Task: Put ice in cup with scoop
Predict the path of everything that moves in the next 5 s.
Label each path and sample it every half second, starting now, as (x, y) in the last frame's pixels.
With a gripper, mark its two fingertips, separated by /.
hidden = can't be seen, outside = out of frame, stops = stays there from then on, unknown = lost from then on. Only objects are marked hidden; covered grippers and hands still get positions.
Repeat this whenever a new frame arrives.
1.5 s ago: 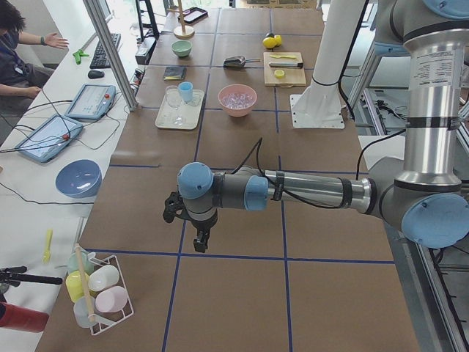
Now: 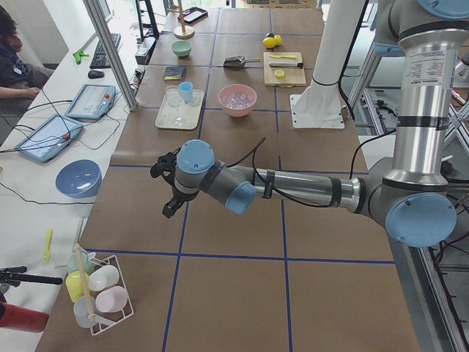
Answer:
robot's left gripper: (172, 213)/(189, 194) (180, 177)/(201, 167) (193, 151)/(213, 145) (209, 130)/(227, 128) (222, 124)/(239, 124) (226, 120)/(242, 122) stops
robot's right gripper: (229, 8)/(228, 3) (229, 8)/(227, 3) (229, 8)/(227, 3) (229, 9)/(226, 4) (227, 12)/(225, 7) (228, 19)/(226, 14) (230, 27)/(229, 22) (235, 44)/(236, 39) (249, 58)/(250, 52) (256, 65)/(256, 58) (258, 66)/(258, 61)

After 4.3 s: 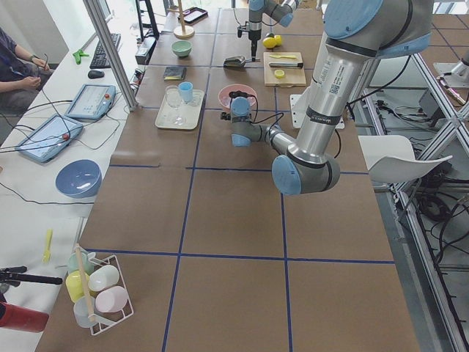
metal scoop: (239, 62) (239, 62) (239, 62) (238, 62) (238, 59) (237, 55) (238, 56) (241, 60) (244, 65) (248, 70) (250, 72)
robot's right gripper: (254, 63)/(255, 56) (257, 66)/(257, 61) (258, 67)/(258, 62) (259, 66)/(259, 64) (259, 61)/(259, 59) (259, 55)/(258, 53) (259, 53)/(257, 51) (264, 51)/(261, 49) (264, 54)/(261, 52) stops

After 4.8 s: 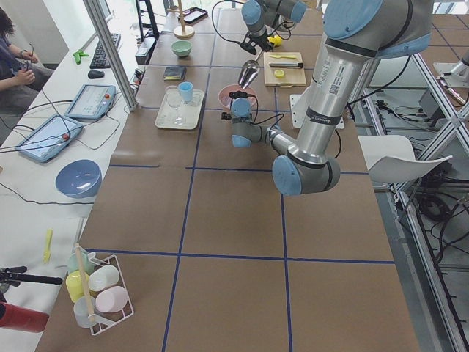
metal scoop: (250, 72) (249, 73) (249, 74) (247, 79) (246, 84) (244, 88) (243, 91) (242, 90) (242, 90) (242, 89) (240, 86)
robot's right gripper: (268, 52)/(264, 51) (265, 56)/(262, 54) (266, 53)/(263, 51) (268, 57)/(265, 56) (265, 64)/(262, 63) (262, 71)/(258, 69) (259, 77)/(256, 75) (259, 77)/(256, 76) (258, 79)/(255, 78) stops

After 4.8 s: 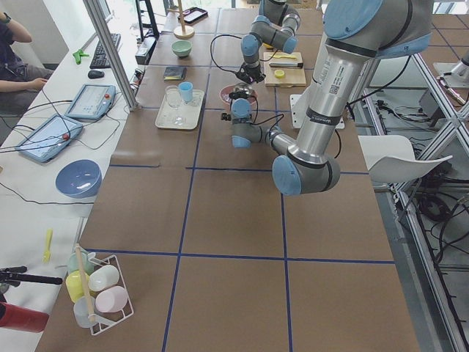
metal scoop: (243, 89) (237, 80) (231, 70) (223, 64) (210, 66) (197, 68) (195, 67) (197, 65) stops
robot's right gripper: (258, 83)/(255, 82) (258, 77)/(255, 76) (257, 66)/(254, 65) (246, 59)/(244, 58) (228, 60)/(226, 58) (220, 59)/(218, 56) (219, 54)/(217, 52) (219, 49)/(216, 46) (218, 45)/(215, 43) (217, 41)/(214, 39) (216, 41)/(213, 39)

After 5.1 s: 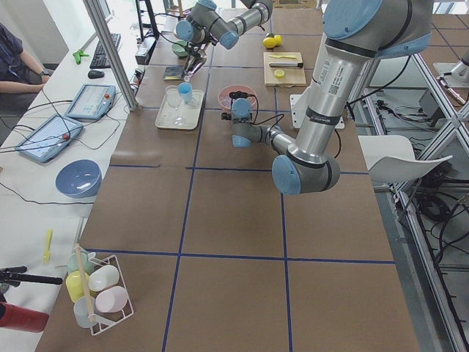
metal scoop: (195, 63) (196, 63) (196, 63) (197, 59) (200, 52) (208, 47) (216, 43) (224, 39) (229, 44) (234, 51) (238, 56)
robot's right gripper: (216, 41)/(213, 39) (216, 41)/(213, 39) (216, 41)/(213, 39) (217, 40)/(214, 38) (221, 37)/(219, 35) (227, 38)/(225, 36) (237, 41)/(236, 38) (249, 44)/(249, 42) (253, 49)/(254, 46) (258, 56)/(259, 53) (260, 60)/(261, 58)

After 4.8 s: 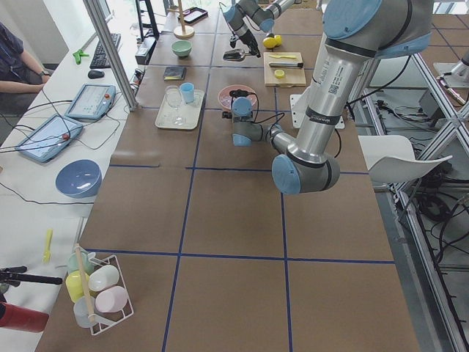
robot's left gripper: (227, 117)/(244, 117) (227, 117)/(244, 117) (227, 117)/(244, 117) (227, 117)/(244, 117) (226, 118)/(242, 118) (217, 124)/(234, 124) (202, 138)/(220, 137) (177, 149)/(197, 147) (159, 184)/(182, 179) (153, 226)/(174, 210) (169, 255)/(184, 231)
robot's right gripper: (260, 59)/(261, 57) (260, 62)/(261, 60) (261, 62)/(261, 60) (257, 63)/(258, 55) (241, 48)/(242, 39) (227, 26)/(226, 17) (222, 17)/(220, 9) (226, 12)/(224, 5) (229, 7)/(229, 1) stops

